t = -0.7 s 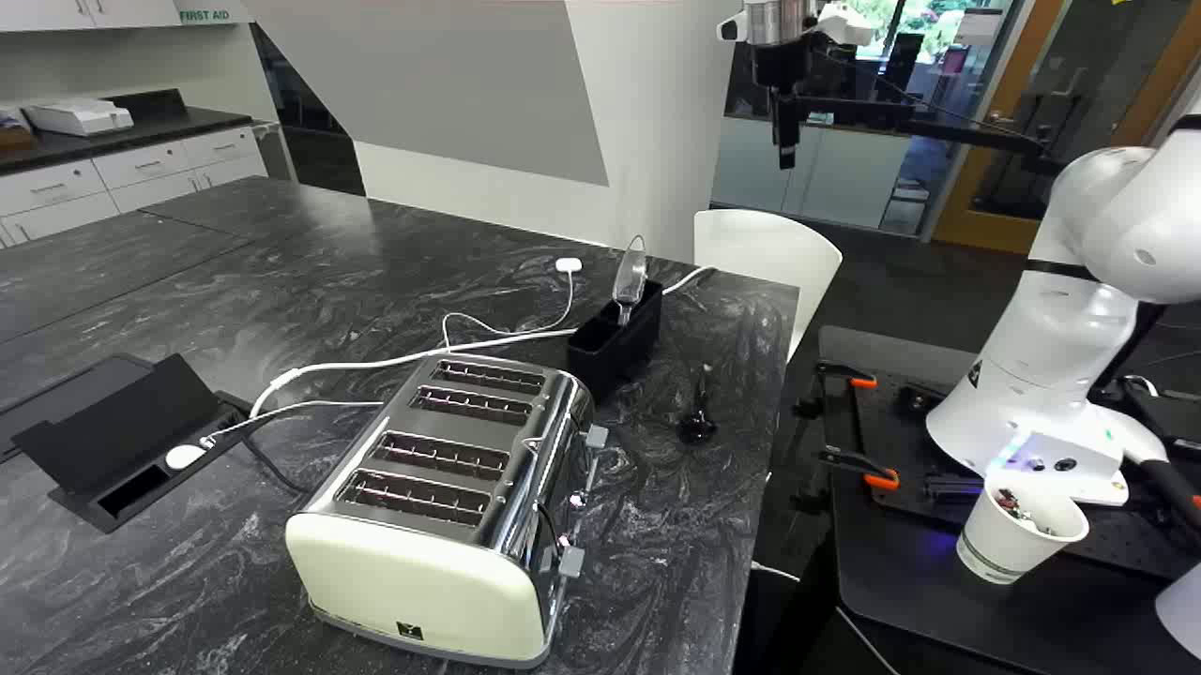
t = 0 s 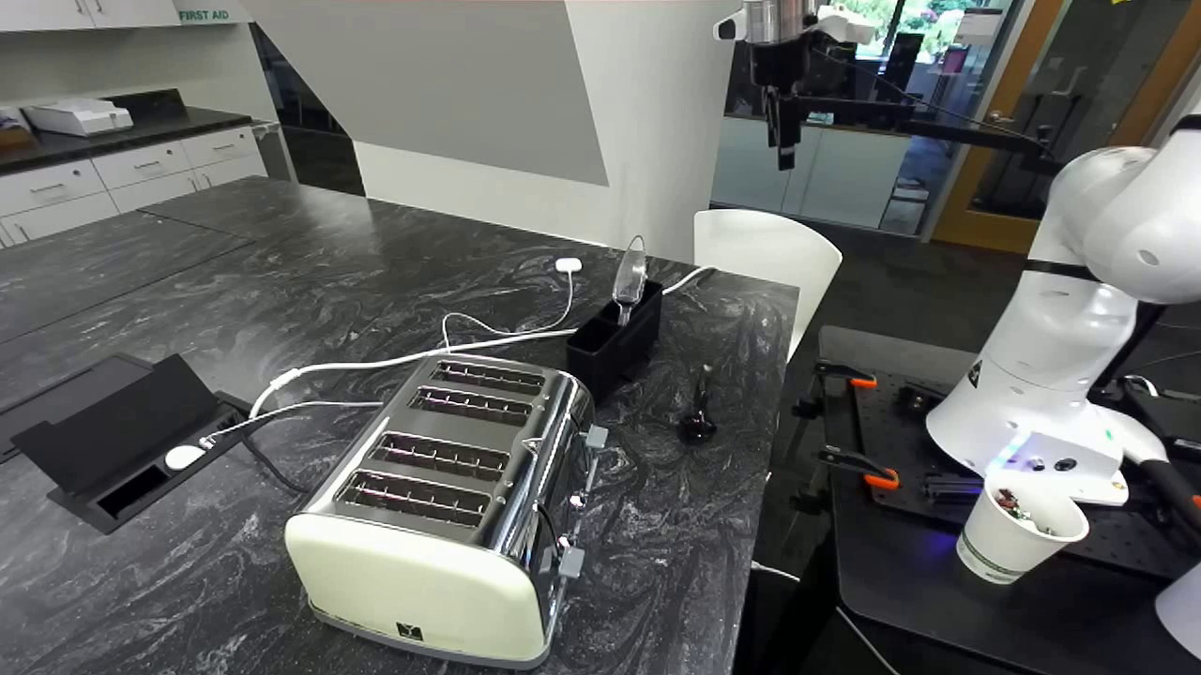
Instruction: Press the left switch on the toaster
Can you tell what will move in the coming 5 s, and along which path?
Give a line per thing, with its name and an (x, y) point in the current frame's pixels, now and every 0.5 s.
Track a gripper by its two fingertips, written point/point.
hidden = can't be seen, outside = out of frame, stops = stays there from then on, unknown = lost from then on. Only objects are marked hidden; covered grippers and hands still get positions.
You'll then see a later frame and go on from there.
gripper: (773, 146)/(784, 167) (748, 161)/(782, 182) (727, 230)/(792, 270) (722, 369)/(813, 438) (693, 506)/(785, 581) (672, 526)/(762, 604) (642, 502)/(689, 553) (654, 562)/(658, 566) (651, 611)/(652, 612) (628, 627)/(628, 627) (609, 613)/(609, 614)

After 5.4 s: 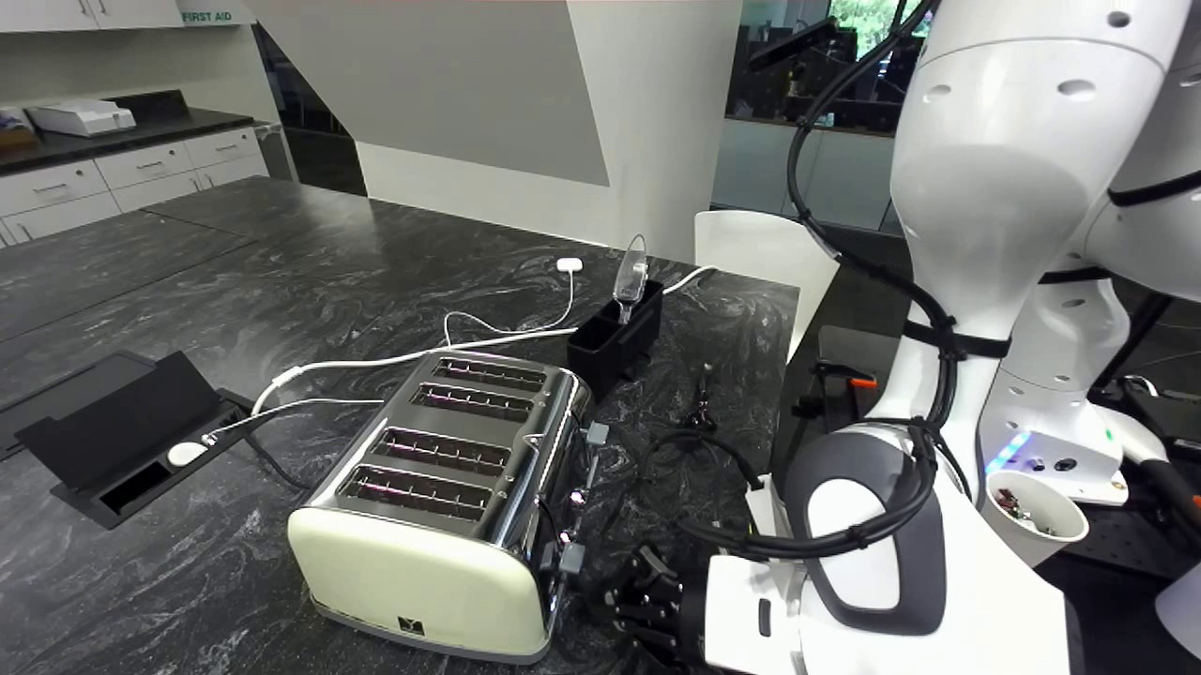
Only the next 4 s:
gray toaster lever: (570, 561) (570, 561) (570, 561) (570, 561) (570, 561) (570, 561) (570, 553) (570, 541) (570, 530)
gripper: (599, 607)/(599, 608) (590, 616)/(590, 616) (584, 614)/(584, 615) (576, 612)/(576, 613) (570, 613)/(570, 614) (566, 610)/(566, 611) (564, 609)/(564, 610) (563, 610)/(563, 610) (588, 592)/(589, 593)

